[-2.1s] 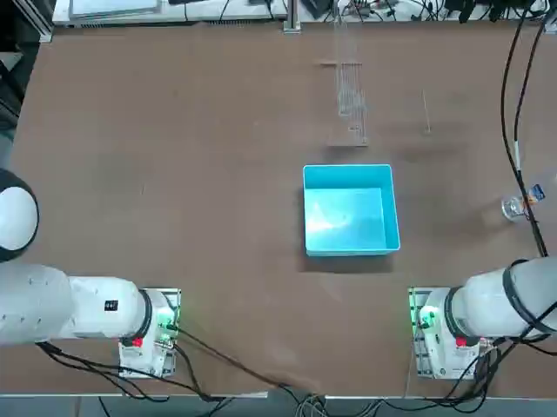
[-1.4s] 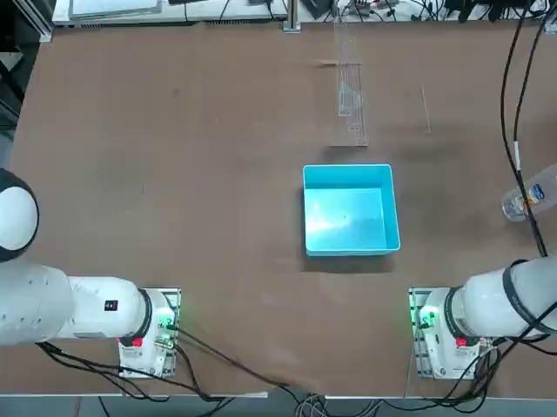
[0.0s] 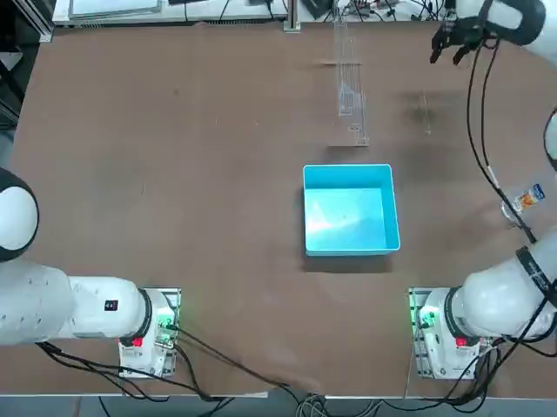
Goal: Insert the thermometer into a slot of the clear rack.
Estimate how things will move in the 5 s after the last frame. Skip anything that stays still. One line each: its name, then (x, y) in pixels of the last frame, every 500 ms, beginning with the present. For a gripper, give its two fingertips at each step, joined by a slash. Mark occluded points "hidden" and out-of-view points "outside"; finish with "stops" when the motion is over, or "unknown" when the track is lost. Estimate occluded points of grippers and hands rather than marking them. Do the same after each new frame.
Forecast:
thin glass thermometer: (426, 109) (426, 109) (426, 109) (426, 109) (426, 109) (426, 109) (426, 108) (425, 102) (426, 88) (421, 76) (403, 71)
right gripper: (433, 63)/(455, 63) (422, 84)/(444, 86) (417, 96)/(437, 97) (417, 101)/(436, 102) (417, 105)/(433, 106) (418, 108)/(429, 109) (420, 107)/(427, 108) (419, 101)/(426, 102) (419, 88)/(427, 88) (415, 76)/(423, 77) (398, 71)/(407, 74)

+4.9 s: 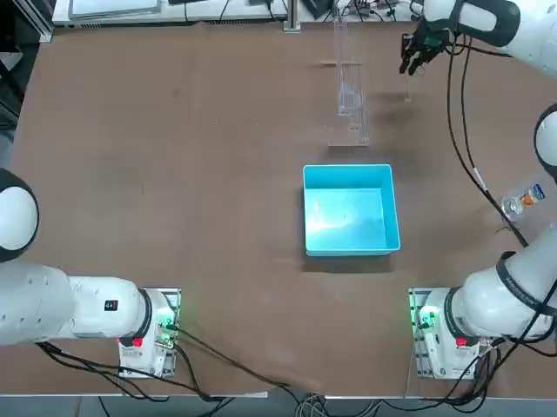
thin glass thermometer: (407, 73) (390, 67) (376, 63) (364, 65) (361, 69) (359, 73) (358, 75) (358, 76) (358, 78) stops
right gripper: (402, 73)/(411, 75) (386, 66)/(395, 70) (374, 61)/(383, 65) (360, 63)/(369, 67) (358, 68)/(367, 72) (357, 72)/(365, 76) (356, 74)/(364, 77) (355, 76)/(363, 80) stops

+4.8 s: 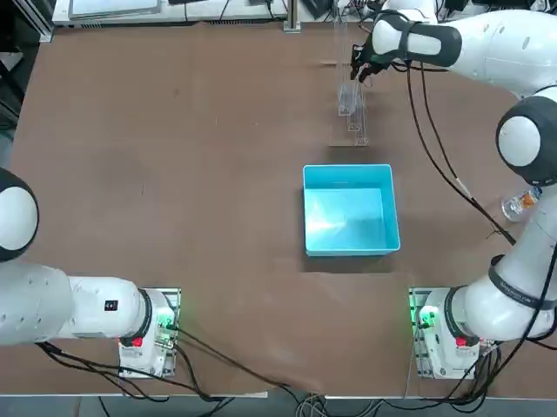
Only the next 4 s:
right gripper: (352, 79)/(361, 83) (351, 73)/(368, 80) (371, 56)/(393, 61) (396, 54)/(419, 54) (419, 47)/(445, 45) (448, 39)/(476, 36) (462, 33)/(493, 29) stops

